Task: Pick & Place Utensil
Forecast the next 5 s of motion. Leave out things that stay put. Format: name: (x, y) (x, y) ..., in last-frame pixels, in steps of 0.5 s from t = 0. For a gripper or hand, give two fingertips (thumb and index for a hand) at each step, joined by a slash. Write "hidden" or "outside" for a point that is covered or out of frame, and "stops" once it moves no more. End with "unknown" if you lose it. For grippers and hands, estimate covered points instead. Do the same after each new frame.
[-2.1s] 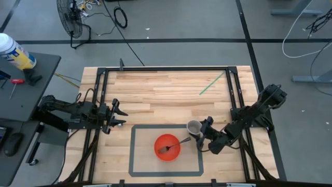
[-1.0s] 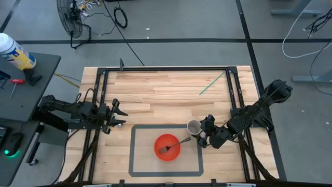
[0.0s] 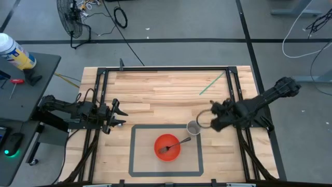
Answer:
green straw: (212, 83) (212, 83) (212, 83) (212, 83) (212, 83) (212, 85) (210, 90) (207, 101) (206, 105) stops
robot's right gripper: (212, 120)/(219, 109) (207, 87)/(219, 86) (207, 79)/(216, 82) (204, 83)/(213, 85) (205, 85)/(211, 86) (205, 90)/(209, 90) (206, 95)/(207, 95) (209, 110)/(211, 110) (209, 115)/(212, 114) (201, 104)/(206, 103) (202, 101)/(205, 101)

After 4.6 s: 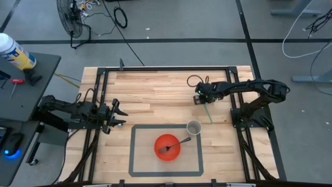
green straw: (206, 107) (206, 107) (206, 107) (205, 104) (202, 97) (198, 101) (194, 115) (191, 121) (186, 123) stops
robot's right gripper: (202, 101)/(205, 100) (202, 101)/(204, 101) (202, 103)/(205, 102) (204, 103)/(204, 103) (202, 101)/(202, 101) (194, 94)/(195, 94) (194, 113)/(194, 113) (190, 119)/(190, 118) (188, 122)/(188, 118) (190, 119)/(190, 112) (188, 109)/(189, 98)

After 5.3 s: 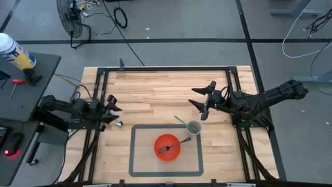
spoon with lavender handle: (115, 118) (115, 118) (115, 118) (115, 118) (115, 118) hidden hidden hidden (119, 115) (127, 116) (142, 119)
robot's left gripper: (120, 110)/(118, 116) (115, 114)/(111, 121) (131, 104)/(129, 110) (140, 84)/(143, 88) (141, 97)/(145, 100) (128, 108)/(133, 108) (116, 118)/(121, 117) (118, 119)/(122, 118) (122, 119)/(123, 119) (128, 122)/(128, 123) (142, 121)/(143, 122)
robot's right gripper: (188, 100)/(191, 90) (192, 110)/(194, 101) (195, 120)/(196, 110) stops

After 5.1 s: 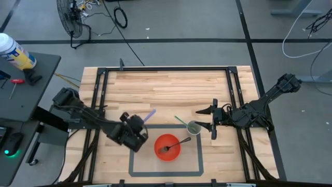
spoon with lavender handle: (145, 119) (163, 138) (174, 143) (175, 147) (175, 150) (176, 152) (177, 153) (178, 153) (178, 153) (179, 152) (177, 151)
robot's left gripper: (143, 123)/(144, 124) (160, 141)/(161, 141) (172, 146)/(173, 147) (173, 147)/(173, 148) (173, 152)/(173, 153) (173, 154)/(173, 155) (173, 155)/(173, 155) (174, 155)/(173, 156) (174, 153)/(174, 155) (174, 149)/(172, 156) (158, 135)/(159, 143)
robot's right gripper: (195, 122)/(196, 113) (195, 122)/(196, 113) (195, 126)/(195, 117) (190, 148)/(187, 138) (189, 152)/(186, 144) (189, 155)/(186, 149) (188, 156)/(186, 151) (187, 154)/(186, 151) (187, 153)/(186, 152) stops

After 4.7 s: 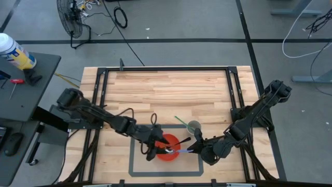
spoon with lavender handle: (179, 151) (176, 150) (173, 150) stops
robot's left gripper: (169, 145)/(168, 153) (154, 133)/(156, 141) (157, 127)/(160, 135) (158, 125)/(161, 133) (158, 125)/(161, 133) (158, 125)/(161, 133) (158, 125)/(161, 133) (159, 124)/(161, 132) (159, 118)/(162, 126) (159, 120)/(161, 127) (151, 108)/(152, 111)
robot's right gripper: (189, 151)/(188, 150) (187, 150)/(186, 149) (181, 150)/(180, 149) (178, 149)/(178, 149) (178, 151)/(177, 150) (179, 154)/(177, 152) (181, 155)/(179, 153) (182, 158)/(179, 156) (190, 144)/(188, 138) (202, 140)/(200, 131) (204, 128)/(203, 121)

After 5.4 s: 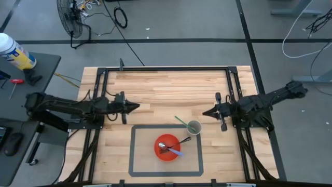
human hand: outside outside outside outside outside outside outside outside outside (13, 153)/(2, 146) (17, 153)/(6, 140)
robot's left gripper: (140, 105)/(140, 105) (132, 105)/(132, 105) (127, 106)/(127, 106) (126, 109)/(126, 109) stops
robot's right gripper: (203, 115)/(203, 114) (207, 109)/(207, 109) (213, 109)/(213, 109) (211, 115)/(211, 115) (208, 116)/(208, 116) (208, 111)/(208, 111) stops

